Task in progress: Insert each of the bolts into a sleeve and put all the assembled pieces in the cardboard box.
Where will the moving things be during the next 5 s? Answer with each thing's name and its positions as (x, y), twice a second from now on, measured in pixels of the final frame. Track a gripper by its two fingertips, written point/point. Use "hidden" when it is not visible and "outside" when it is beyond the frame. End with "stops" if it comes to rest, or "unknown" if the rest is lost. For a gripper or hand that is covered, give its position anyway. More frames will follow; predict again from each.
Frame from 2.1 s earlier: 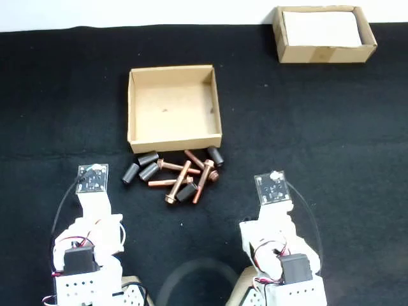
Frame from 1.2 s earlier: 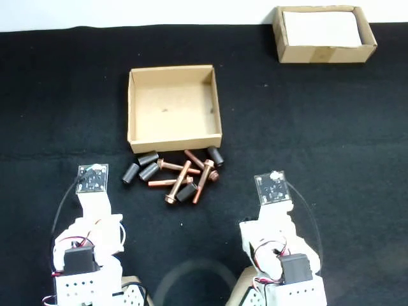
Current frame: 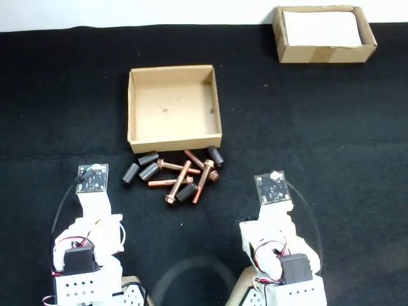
left gripper: (98, 221)/(105, 221) (98, 221)/(105, 221) (98, 221)/(105, 221) (98, 221)/(105, 221) (98, 221)/(105, 221) (98, 221)/(105, 221) (97, 217)/(103, 217) (90, 198)/(97, 198) (84, 179)/(91, 179) (104, 173)/(111, 174) (115, 183)/(122, 184)
right gripper: (248, 219)/(255, 218) (243, 222)/(250, 220) (239, 224)/(246, 222) (235, 223)/(242, 221) (235, 223)/(242, 221) (234, 221)/(242, 219) (231, 210)/(244, 208) (241, 192)/(257, 189) (251, 174)/(270, 170) (226, 170)/(247, 163) (214, 159)/(233, 152)

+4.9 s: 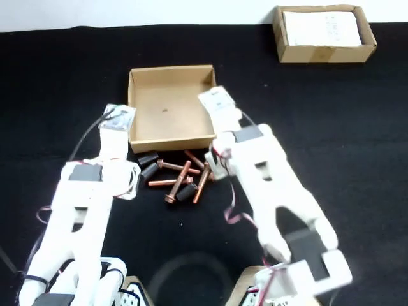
left gripper: (116, 184)/(123, 184) (110, 181)/(117, 181) (112, 175)/(118, 175) (112, 175)/(118, 175) (112, 175)/(118, 175) (116, 173)/(123, 173) (135, 164)/(142, 166) (189, 172)/(198, 177) (197, 166)/(212, 175) (199, 166)/(215, 174) (205, 162)/(213, 166)
right gripper: (215, 159)/(235, 152) (207, 158)/(226, 151) (207, 159)/(225, 153) (208, 160)/(219, 155) (219, 147)/(230, 143) (257, 129)/(269, 127) (309, 174)/(322, 175) (326, 212)/(339, 216) (326, 216)/(339, 220) stops

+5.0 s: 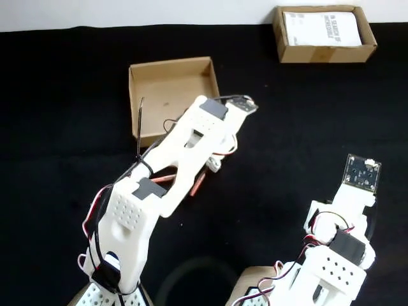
black sleeve: hidden (303, 187) (278, 190) (249, 175) (239, 165) (238, 164) (238, 164) (240, 166) (239, 168) (241, 170) (251, 155)
copper bolt: (203, 176) (221, 148) (191, 134) (168, 144) (185, 124) (221, 120) (238, 139) (240, 155) (239, 164) (240, 173) (251, 157)
left gripper: (205, 162)/(213, 166) (222, 135)/(230, 139) (187, 125)/(197, 129) (158, 134)/(173, 138) (171, 116)/(188, 121) (207, 110)/(225, 115) (230, 125)/(246, 133) (233, 142)/(248, 150) (227, 151)/(247, 161) (202, 164)/(229, 177) (158, 173)/(170, 177)
right gripper: (326, 216)/(339, 220) (305, 197)/(319, 197) (269, 194)/(286, 191) (238, 179)/(257, 176) (228, 166)/(247, 164) (227, 164)/(245, 162) (227, 164)/(245, 162) (229, 166)/(247, 164) (229, 168)/(247, 166) (231, 168)/(250, 166) (239, 152)/(260, 153)

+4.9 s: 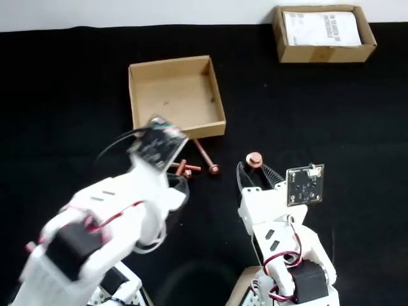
black sleeve: (252, 167) (248, 121) (219, 92) hidden hidden hidden hidden hidden hidden hidden hidden
copper bolt: (252, 170) (248, 124) (219, 94) hidden hidden hidden (180, 109) (182, 120) hidden hidden hidden
left gripper: (171, 175)/(185, 179) (121, 168)/(129, 170) (83, 162)/(89, 163) (59, 171)/(66, 171) (56, 174)/(63, 173) stops
right gripper: (240, 163)/(261, 164) (237, 122)/(257, 120) (209, 97)/(223, 88) (195, 96)/(198, 84) (183, 113)/(185, 101) (178, 117)/(180, 101) (174, 138)/(191, 128) (171, 181)/(190, 178) (172, 186)/(190, 184) (173, 183)/(189, 183) (179, 167)/(193, 166)

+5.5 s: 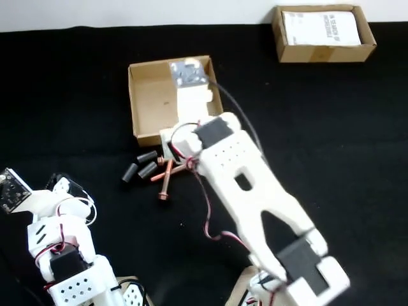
black sleeve: hidden (233, 136) (304, 173) (375, 211) hidden hidden hidden hidden hidden hidden (268, 168)
copper bolt: hidden (206, 156) (206, 156) (206, 156) (206, 156) (206, 156) (206, 156) (209, 155) (219, 146) (224, 132) (229, 117)
left gripper: (55, 175)/(62, 173) (78, 182)/(86, 182) (118, 164)/(123, 166) (157, 145)/(161, 151) (188, 150)/(186, 161) (203, 148)/(196, 164) (201, 142)/(195, 157) (207, 147)/(202, 154) (217, 140)/(214, 147) (220, 129)/(225, 136) (223, 119)/(236, 124)
right gripper: (184, 150)/(197, 149) (224, 142)/(242, 138) (296, 174)/(311, 177) (368, 206)/(381, 216) (388, 211)/(400, 223) (391, 211)/(402, 223) (391, 211)/(402, 223) (391, 211)/(402, 223) (379, 207)/(391, 218) (318, 187)/(333, 194) (257, 166)/(275, 170)

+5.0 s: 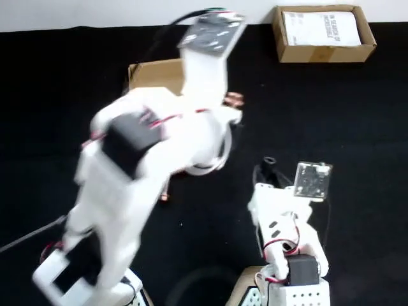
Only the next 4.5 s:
black sleeve: (268, 168) (243, 174) (235, 168) (235, 163) (235, 163) hidden hidden (235, 164) hidden hidden
copper bolt: (229, 117) (194, 135) (211, 133) (237, 115) (238, 121) (238, 136) (237, 154) (236, 168) hidden hidden
left gripper: (223, 119)/(236, 124) (187, 134)/(201, 140) (205, 129)/(218, 135) (231, 112)/(245, 116) (233, 118)/(247, 123) (232, 133)/(245, 138) (216, 143)/(235, 152) (190, 153)/(212, 164) (128, 161)/(143, 167) (66, 169)/(74, 170)
right gripper: (257, 166)/(275, 170) (232, 174)/(250, 173) (225, 169)/(243, 166) (224, 164)/(242, 161) (224, 164)/(242, 161) (225, 164)/(243, 162) (225, 164)/(243, 162) (222, 160)/(240, 158) (208, 140)/(221, 132) (194, 120)/(202, 107)

